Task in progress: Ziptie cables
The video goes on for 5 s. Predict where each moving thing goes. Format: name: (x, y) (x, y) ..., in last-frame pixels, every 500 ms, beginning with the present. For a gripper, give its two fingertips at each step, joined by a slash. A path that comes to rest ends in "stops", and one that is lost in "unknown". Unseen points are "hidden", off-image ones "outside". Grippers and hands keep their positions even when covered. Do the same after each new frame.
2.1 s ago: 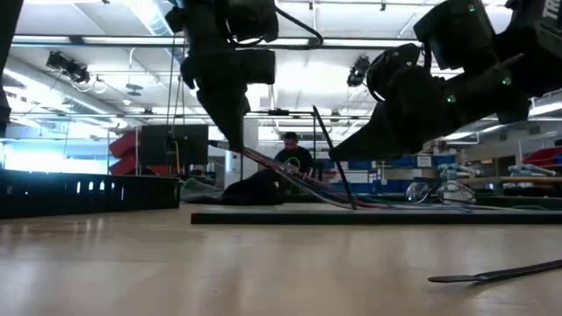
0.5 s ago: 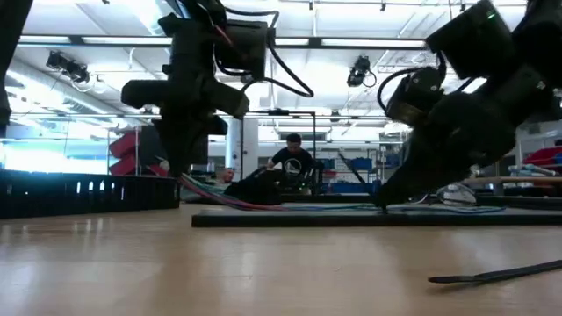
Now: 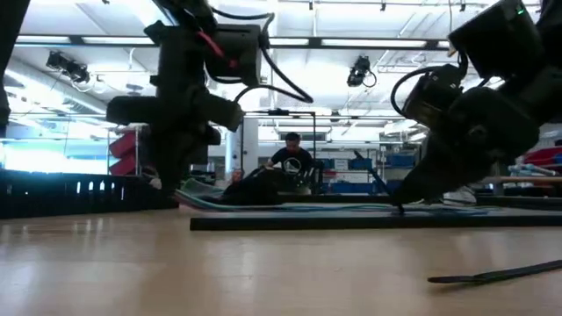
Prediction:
black zip tie: (388, 193) (387, 192) (389, 188) (418, 176) (420, 167) (420, 165) (420, 164) (418, 166) (417, 168) (416, 165) (413, 160)
left gripper: (165, 195)/(171, 194) (156, 207)/(163, 205) (274, 120)/(278, 118) (323, 80)/(322, 63) (353, 121)/(357, 103) (357, 153)/(363, 141) (360, 152)/(366, 142) (365, 154)/(371, 146) (367, 156)/(372, 149) (374, 154)/(379, 146) (384, 154)/(388, 143)
right gripper: (393, 204)/(390, 198) (391, 202)/(388, 197) (390, 198)/(387, 193) (414, 177)/(410, 171) (413, 163)/(410, 157) (412, 161)/(409, 154) (411, 159)/(409, 153) (408, 159)/(406, 153) (408, 162)/(406, 156) (406, 160)/(403, 154) (401, 153)/(398, 147)

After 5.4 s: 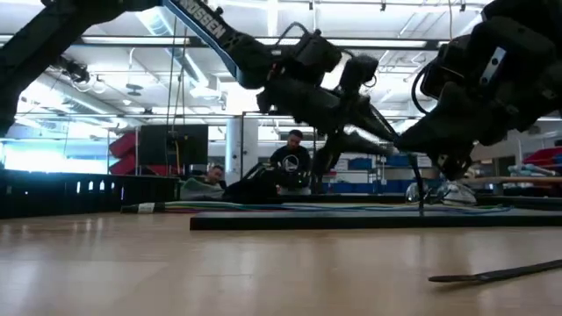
black zip tie: (410, 156) (410, 155) (409, 154) (410, 153) (408, 153) (398, 160) (397, 166) (396, 173) (395, 179) (394, 177) (392, 175)
left gripper: (392, 154)/(395, 140) (403, 170)/(408, 161) (423, 175)/(429, 169) (405, 191)/(411, 187) (386, 205)/(392, 202) (360, 205)/(367, 204) (355, 194)/(361, 190) (350, 183)/(355, 177) (345, 171)/(349, 164) (333, 187)/(345, 179) (336, 177)/(346, 172)
right gripper: (397, 147)/(393, 142) (397, 144)/(394, 138) (396, 140)/(393, 135) (395, 138)/(392, 132) (393, 137)/(390, 132) (384, 148)/(381, 143) (384, 157)/(382, 152) (385, 165)/(382, 160) (385, 174)/(383, 169) (384, 172)/(381, 166) (382, 169)/(379, 164)

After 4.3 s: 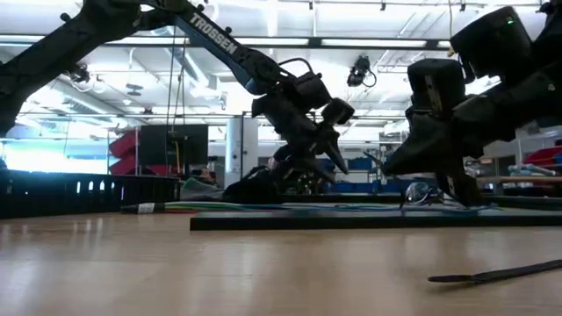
left gripper: (335, 183)/(347, 173) (330, 194)/(342, 188) (346, 153)/(353, 147) (347, 153)/(355, 148) (348, 153)/(357, 148) (350, 156)/(357, 150) (361, 176)/(371, 172) (358, 182)/(368, 179) (363, 192)/(374, 190) (368, 201)/(378, 198) (369, 205)/(379, 202)

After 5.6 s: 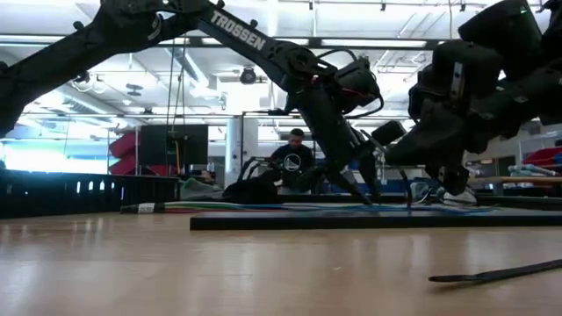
black zip tie: (401, 170) (411, 170) (419, 169) (426, 169) (434, 169) (434, 167) stops
left gripper: (371, 205)/(380, 203) (369, 205)/(379, 204) (368, 205)/(379, 204) (369, 205)/(379, 203) (370, 205)/(379, 202) (372, 205)/(382, 203) (373, 205)/(384, 205) (376, 206)/(386, 206) (380, 206)/(391, 206) (386, 206)/(392, 206) (357, 187)/(363, 187)
right gripper: (387, 162)/(385, 157) (395, 162)/(393, 156) (403, 162)/(401, 156) (411, 162)/(408, 156) (419, 162)/(416, 156) (417, 160)/(415, 154) (416, 157)/(413, 151) stops

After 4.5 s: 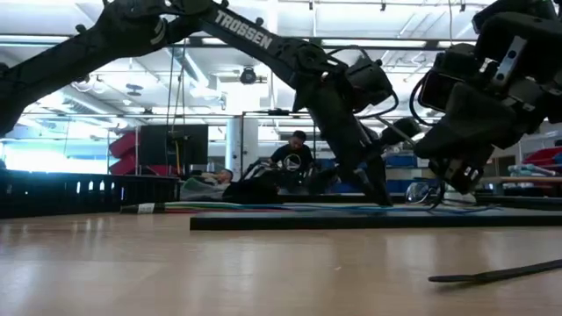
black zip tie: (435, 163) (435, 163) (441, 162) (439, 160) (429, 161) (418, 161) (426, 164) (439, 168) (451, 167) (457, 152) (452, 153)
left gripper: (386, 206)/(392, 206) (357, 187)/(363, 187) (378, 183)/(387, 177) (418, 140)/(422, 137) (351, 122)/(355, 120) (284, 104)/(288, 103) (257, 98)/(262, 97) (241, 96)/(246, 94) (231, 85)/(236, 83) (249, 38)/(254, 34) (238, 29)/(240, 24)
right gripper: (416, 155)/(414, 149) (416, 155)/(414, 149) (422, 154)/(420, 147) (421, 151)/(418, 145) (409, 151)/(406, 145) (398, 152)/(395, 146) (413, 161)/(408, 155) (434, 171)/(428, 166) (450, 176)/(444, 171) (450, 154)/(443, 149) (440, 153)/(435, 148)

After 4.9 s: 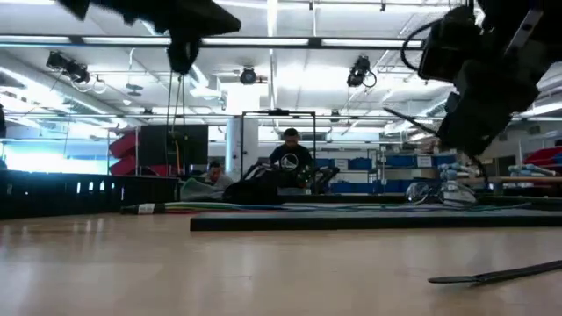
black zip tie: (457, 147) (434, 173) (417, 161) (426, 164) (433, 164) (439, 161) (445, 157) (446, 156) (443, 156) (437, 156) (432, 156)
left gripper: (239, 29)/(241, 24) (236, 29)/(238, 24) (295, 47)/(298, 31) (357, 113)/(365, 97) (393, 156)/(405, 142) (391, 168)/(404, 155) (389, 179)/(403, 169) (391, 190)/(406, 180) (400, 200)/(417, 189) (406, 206)/(424, 194) (410, 206)/(426, 193)
right gripper: (446, 150)/(441, 145) (414, 166)/(411, 161) (399, 149)/(395, 143) (409, 156)/(406, 150) (417, 158)/(414, 152) (422, 154)/(419, 148) (426, 150)/(423, 144) (426, 147)/(423, 142) (420, 146)/(417, 141) (414, 146)/(411, 140) (409, 146)/(407, 140)

